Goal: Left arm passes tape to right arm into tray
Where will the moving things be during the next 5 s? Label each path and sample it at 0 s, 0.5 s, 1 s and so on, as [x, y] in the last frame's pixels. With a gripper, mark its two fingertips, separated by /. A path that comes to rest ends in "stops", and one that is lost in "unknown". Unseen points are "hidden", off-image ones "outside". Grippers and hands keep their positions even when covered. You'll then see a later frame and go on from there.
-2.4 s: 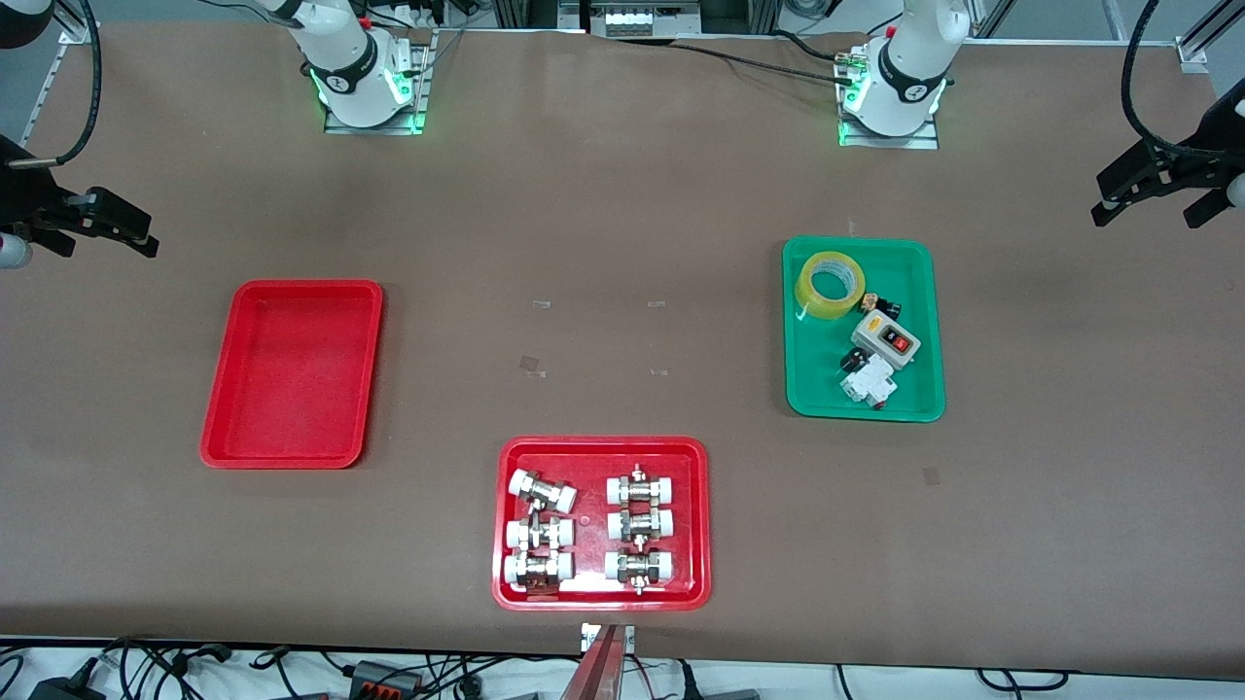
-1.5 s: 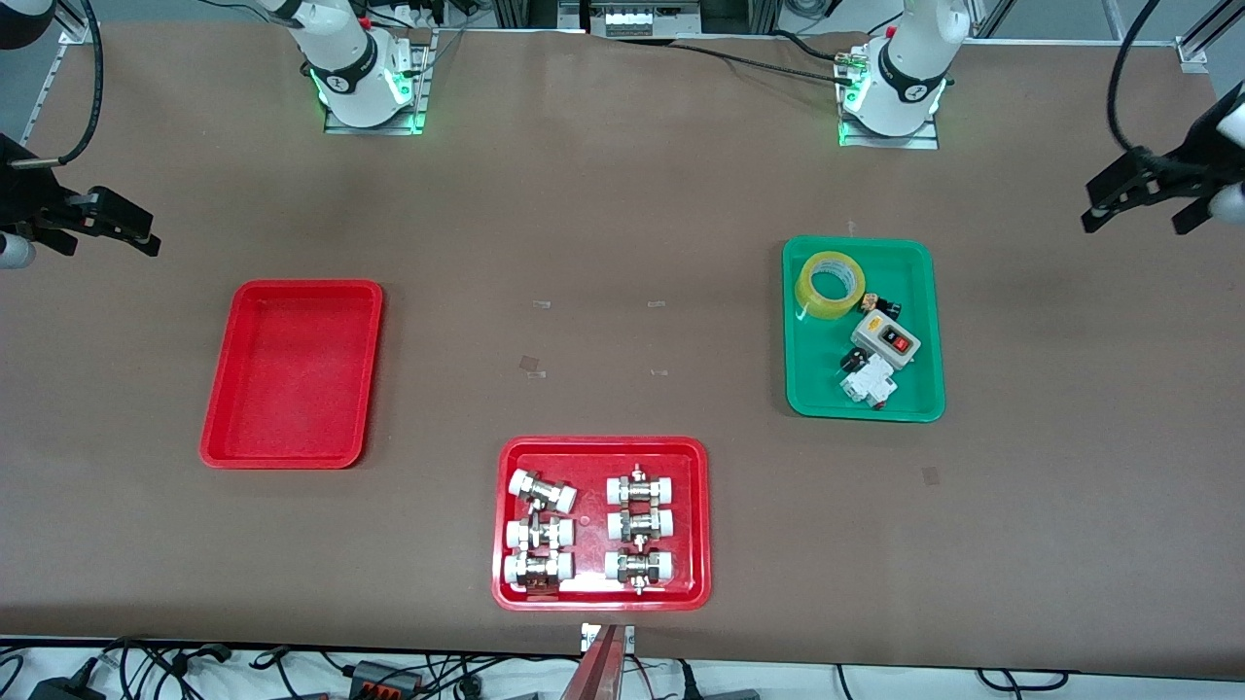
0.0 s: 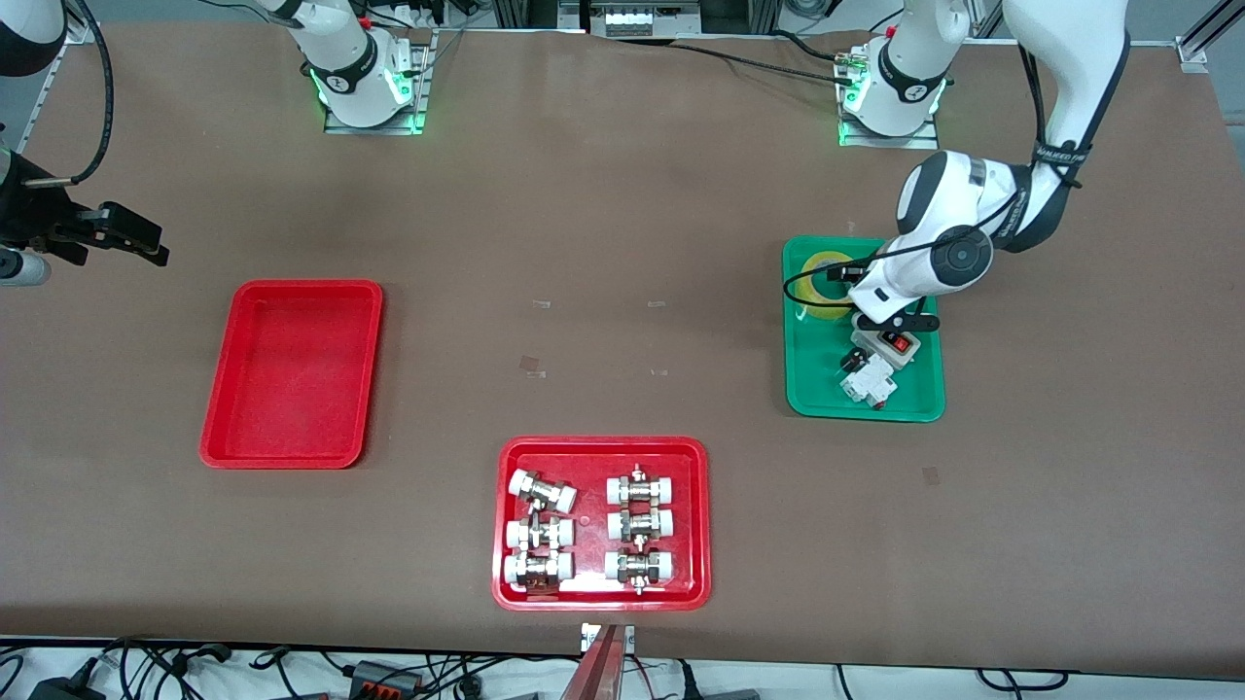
yellow tape roll: [829, 284] [829, 284] [834, 274] [842, 278] [736, 275] [602, 271] [543, 278] [532, 278] stops
robot's left gripper: [838, 276]/[888, 276] [838, 278]/[870, 277] [852, 274]/[864, 274] [865, 277]/[879, 276] [763, 272]/[777, 271] [618, 269]/[631, 267] [554, 274]/[566, 272] [547, 271]/[559, 269] stops
robot's right gripper: [86, 258]/[161, 259] [89, 260]/[163, 261] [88, 260]/[163, 261] [108, 271]/[179, 270] [181, 287]/[247, 282] [274, 297]/[325, 286] [352, 295]/[387, 269] [421, 277]/[445, 237] [457, 290]/[482, 249] [479, 300]/[505, 261] [483, 298]/[509, 258]

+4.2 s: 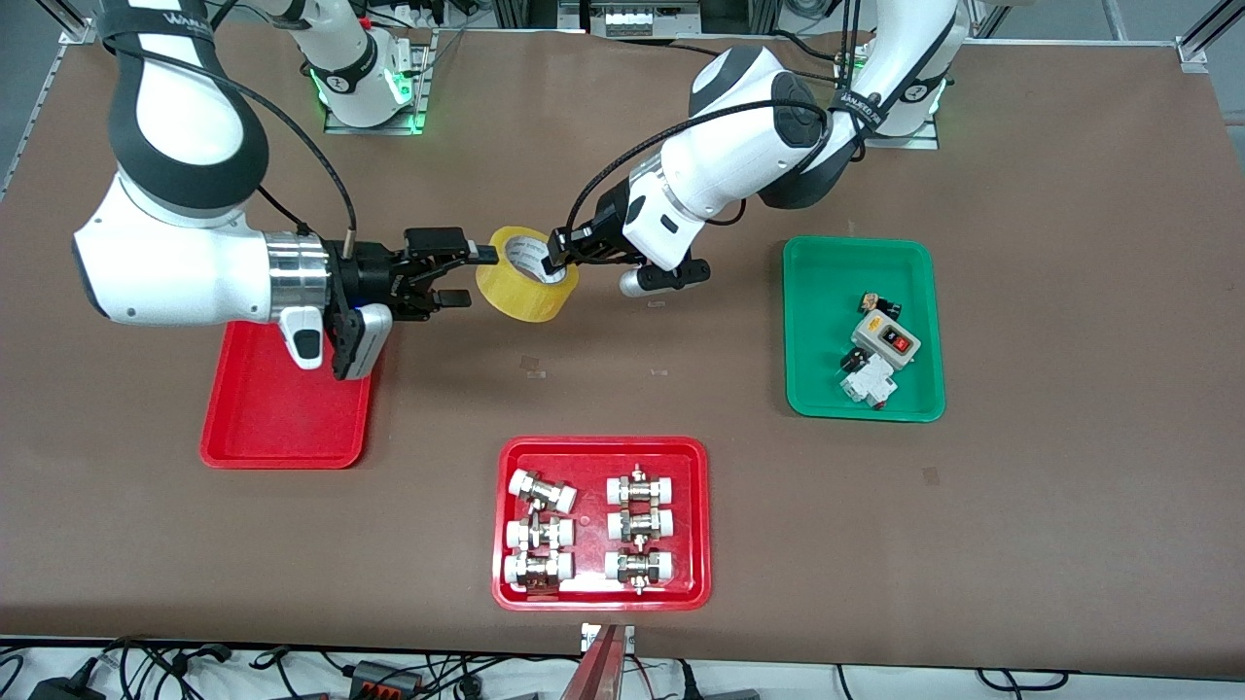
yellow tape roll: [527, 274] [526, 273] [526, 271] [525, 270] [525, 272] [504, 287] [450, 317] [395, 348] [334, 356] [290, 356] [297, 358]
robot's left gripper: [545, 269]/[557, 267] [545, 268]/[557, 267] [541, 265]/[554, 263] [542, 266]/[555, 264] [537, 266]/[559, 263] [541, 266]/[592, 258] [628, 286]/[682, 276] [753, 308]/[809, 290] [885, 287]/[952, 278] [1036, 258]/[1115, 260] [1119, 248]/[1207, 250]
robot's right gripper: [470, 297]/[496, 257] [481, 299]/[506, 260] [486, 297]/[511, 258] [500, 288]/[515, 264] [500, 289]/[514, 265] [497, 296]/[512, 273] [474, 322]/[487, 302] [384, 358]/[397, 347] [294, 365]/[304, 361] [271, 359]/[275, 354] [284, 365]/[286, 359]

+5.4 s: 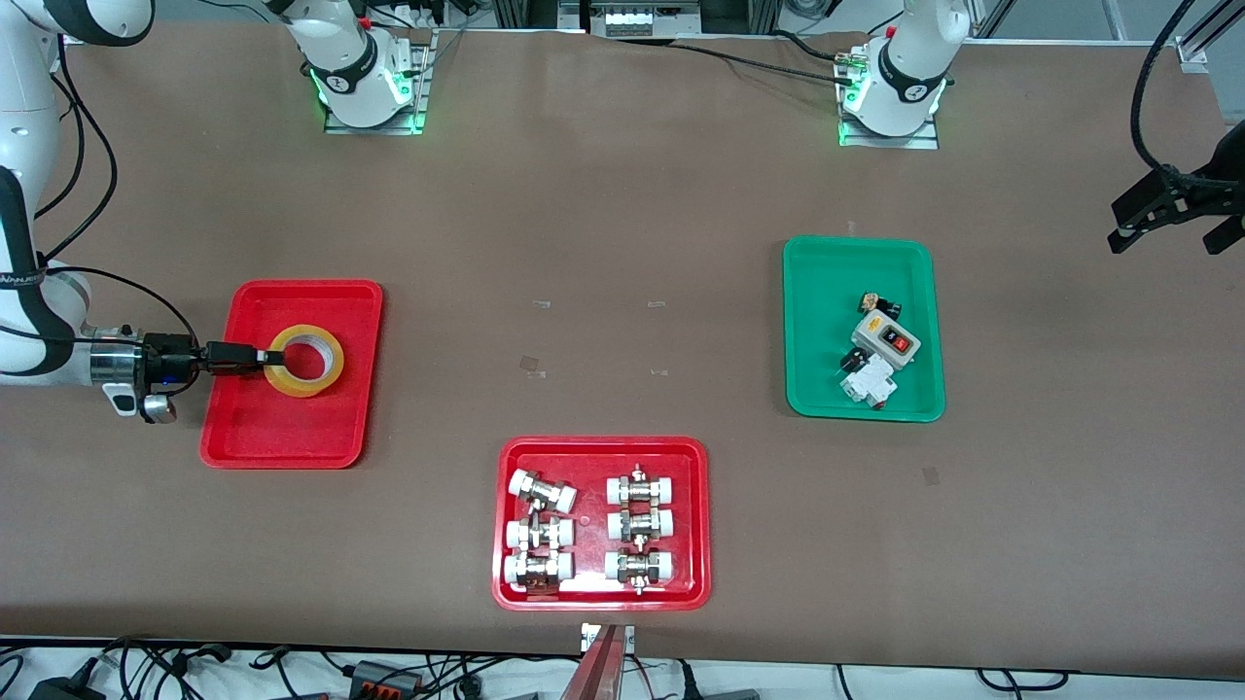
yellow tape roll: [303, 360] [284, 376] stops
robot's left gripper: [1116, 246]/[1205, 247] [1106, 238]/[1195, 238] [1101, 238]/[1189, 238] [1100, 231]/[1187, 230] stops
robot's right gripper: [283, 364]/[284, 358] [242, 378]/[256, 363] [242, 381]/[261, 363] [196, 382]/[245, 366] [161, 375]/[224, 367] [95, 354]/[164, 356] [31, 327]/[112, 333] [37, 292]/[118, 298] [64, 254]/[141, 260] stops

